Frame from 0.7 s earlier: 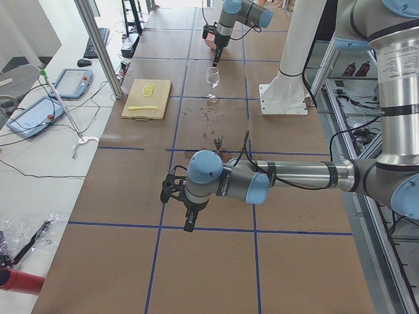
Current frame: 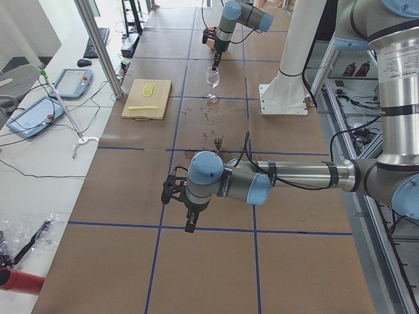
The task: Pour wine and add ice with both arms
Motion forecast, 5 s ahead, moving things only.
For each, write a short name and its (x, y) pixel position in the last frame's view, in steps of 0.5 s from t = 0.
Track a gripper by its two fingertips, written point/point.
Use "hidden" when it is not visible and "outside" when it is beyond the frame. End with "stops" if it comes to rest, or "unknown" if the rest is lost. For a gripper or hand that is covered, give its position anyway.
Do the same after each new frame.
clear ice cube: (213, 71) (213, 72) (212, 75) (212, 79) (213, 82) stops
robot's right gripper: (214, 71)/(215, 68) (213, 72)/(214, 69) (213, 73)/(215, 64) (207, 63)/(208, 53) (195, 39)/(195, 30) (195, 21)/(192, 13) (207, 6)/outside (219, 7)/(219, 0) (220, 9)/(220, 3) stops

